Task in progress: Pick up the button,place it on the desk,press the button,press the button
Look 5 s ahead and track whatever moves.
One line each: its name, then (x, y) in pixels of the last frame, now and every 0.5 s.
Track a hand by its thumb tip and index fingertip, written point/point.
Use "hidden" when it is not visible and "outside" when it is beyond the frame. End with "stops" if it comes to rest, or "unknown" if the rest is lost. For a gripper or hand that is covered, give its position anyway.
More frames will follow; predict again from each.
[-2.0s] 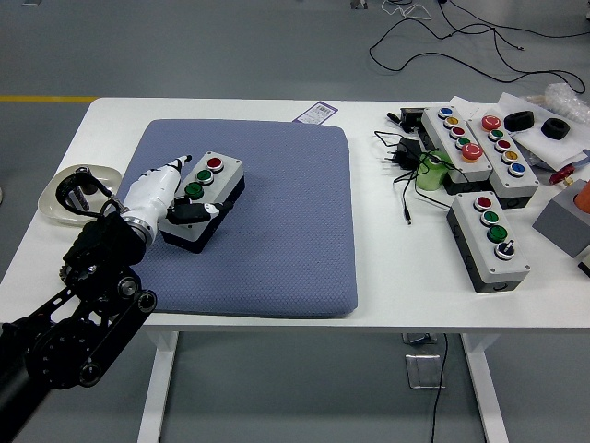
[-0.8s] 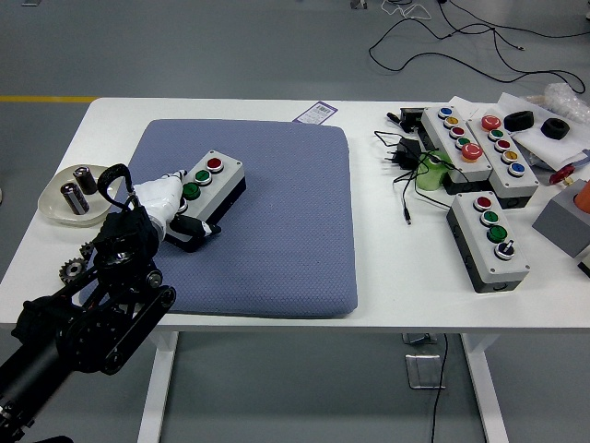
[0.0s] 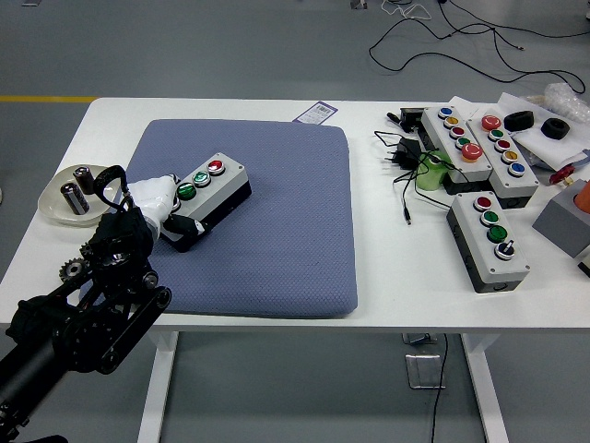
grey button box with red and green buttons: (204, 201) (198, 194) (224, 188) (249, 206) (261, 228) (254, 229) (245, 228) (241, 225) stops
white and black robot hand: (208, 227)/(183, 181) (202, 217)/(175, 174) (217, 214)/(204, 162) (232, 233)/(239, 175) (241, 252)/(256, 195) (237, 254)/(250, 198) (229, 252)/(239, 197) (225, 249)/(233, 195) (224, 248)/(227, 195) (227, 240)/(226, 188) (241, 195)/(230, 141)

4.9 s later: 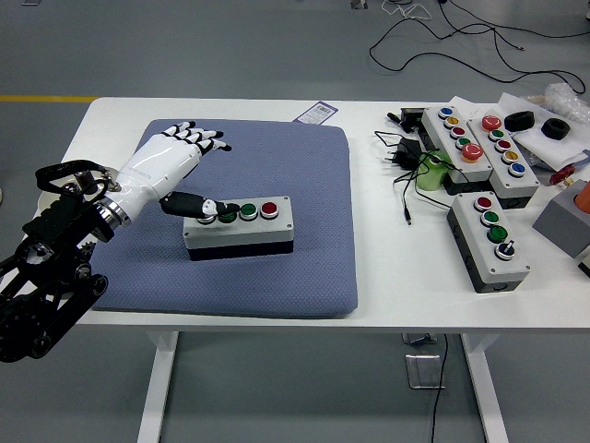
white and black robot hand: (238, 208)/(230, 149) (253, 147)/(234, 113) (266, 181)/(250, 172) (266, 200)/(251, 192) (265, 210)/(250, 203) (264, 216)/(249, 208) (264, 216)/(248, 208) (284, 207)/(270, 201) (287, 214)/(271, 206) (281, 221)/(266, 209) (260, 144)/(254, 143)

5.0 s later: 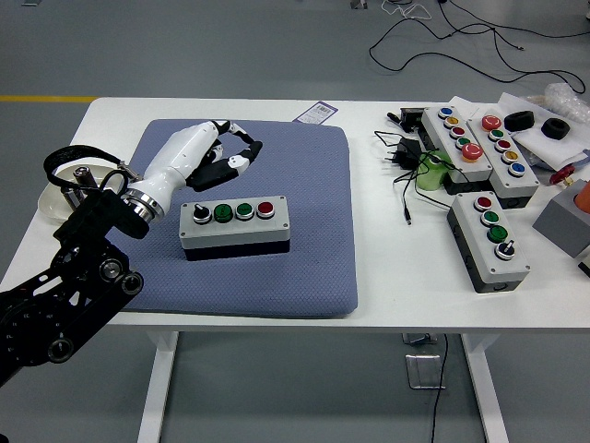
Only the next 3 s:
white and black robot hand: (260, 144)/(254, 143) (203, 114)/(201, 107) (169, 112)/(180, 112) (162, 125)/(183, 132) (159, 130)/(181, 139) (147, 124)/(170, 133) (141, 120)/(165, 129)

